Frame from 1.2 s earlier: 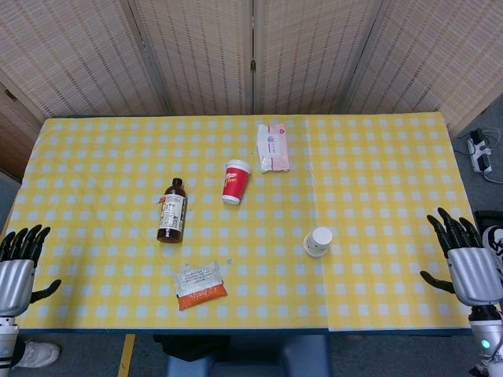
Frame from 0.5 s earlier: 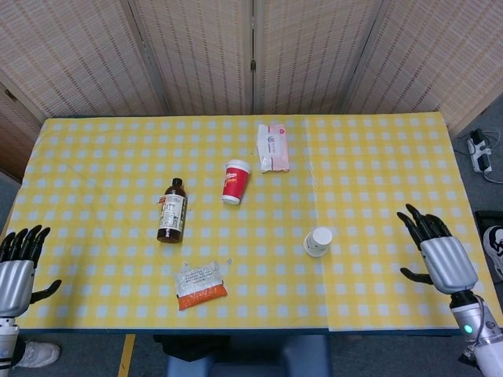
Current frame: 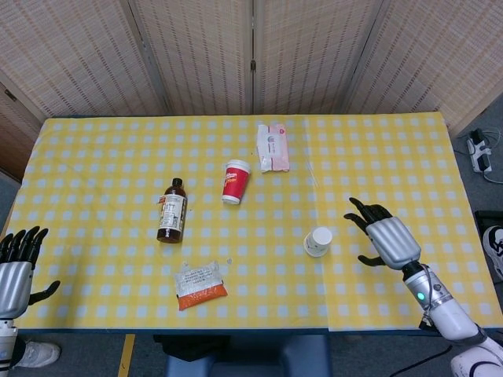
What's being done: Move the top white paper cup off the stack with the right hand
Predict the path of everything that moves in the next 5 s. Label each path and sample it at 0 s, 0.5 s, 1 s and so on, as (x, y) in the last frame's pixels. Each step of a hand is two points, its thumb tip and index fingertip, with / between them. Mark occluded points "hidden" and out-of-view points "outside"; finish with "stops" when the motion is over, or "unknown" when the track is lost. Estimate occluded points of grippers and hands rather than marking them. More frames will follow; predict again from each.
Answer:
white paper cup: (318, 241) (318, 241) (318, 241) (318, 241) (319, 237) (317, 232) (299, 235) (286, 241) stops
right robot hand: (358, 257)/(344, 216) (333, 247)/(319, 215) (328, 248)/(315, 221) (325, 246)/(315, 225) (326, 244)/(316, 223) (326, 240)/(314, 217) (308, 242)/(295, 221) (293, 246)/(281, 227) (292, 248)/(281, 229) (294, 248)/(281, 229) (296, 242)/(281, 222)

